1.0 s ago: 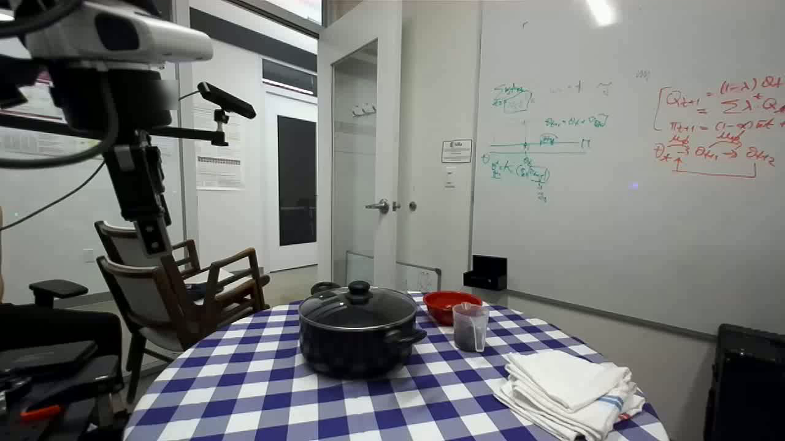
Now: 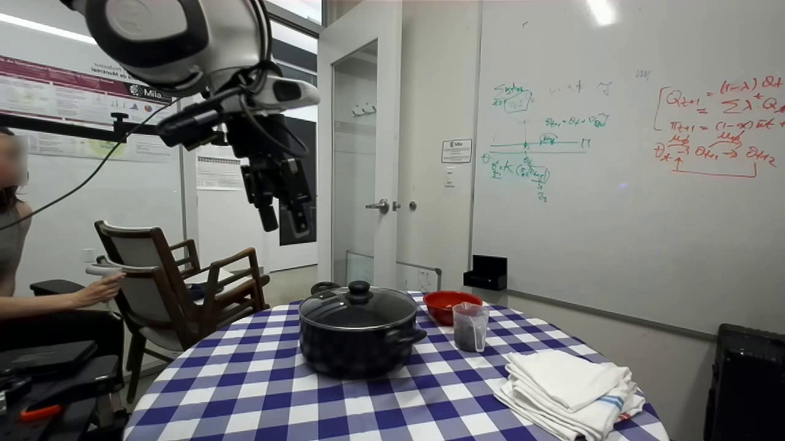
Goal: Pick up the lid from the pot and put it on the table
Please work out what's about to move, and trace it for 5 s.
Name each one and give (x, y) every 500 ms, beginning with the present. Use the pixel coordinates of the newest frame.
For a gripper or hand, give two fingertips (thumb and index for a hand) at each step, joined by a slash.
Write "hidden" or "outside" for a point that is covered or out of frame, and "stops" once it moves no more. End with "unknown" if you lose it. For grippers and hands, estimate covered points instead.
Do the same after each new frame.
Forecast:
glass pot lid: (358, 306) (358, 306) (358, 306) (358, 306) (358, 306) (358, 306) (359, 306) (360, 305) (361, 304) (364, 280) (340, 288)
human hand: (119, 274)/(125, 278) (123, 284)/(130, 287) (127, 293)/(135, 296) (131, 300)/(140, 303) (136, 305)/(145, 307) (140, 310)/(149, 312) (139, 306)/(149, 309) (130, 290)/(140, 293) (121, 275)/(131, 277) (67, 245)/(78, 246) (20, 262)/(28, 265)
gripper: (302, 236)/(274, 232) (359, 253)/(327, 248) (381, 263)/(347, 259) (373, 271)/(337, 268) (372, 279)/(335, 275) (370, 284)/(334, 279) (377, 290)/(341, 285) (376, 299)/(350, 294) (373, 293)/(354, 289) (376, 265)/(355, 262) (357, 258)/(334, 253)

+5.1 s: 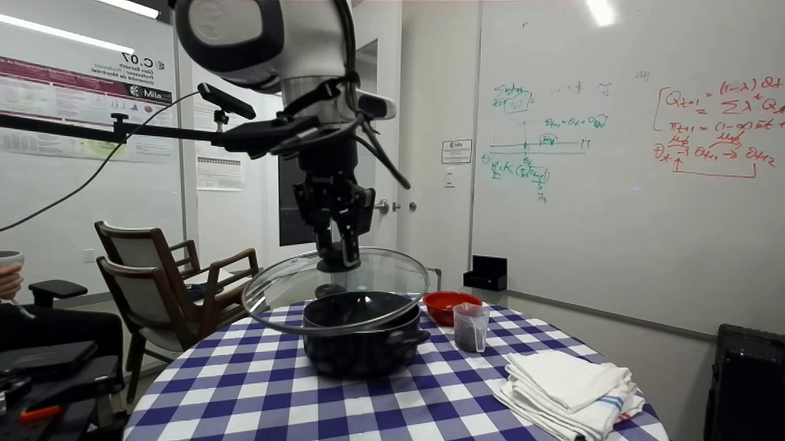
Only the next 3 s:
glass pot lid: (336, 290) (311, 372) (321, 415) (346, 427) (361, 436) stops
human hand: (15, 266)/(22, 269) (33, 309)/(43, 311) (53, 329)/(66, 330) (55, 339)/(69, 341) outside outside (42, 298)/(55, 298)
gripper: (350, 265)/(328, 258) (319, 349)/(301, 331) (331, 407)/(315, 385) (358, 424)/(342, 402) outside/(355, 435) outside/(356, 432) (373, 414)/(336, 378)

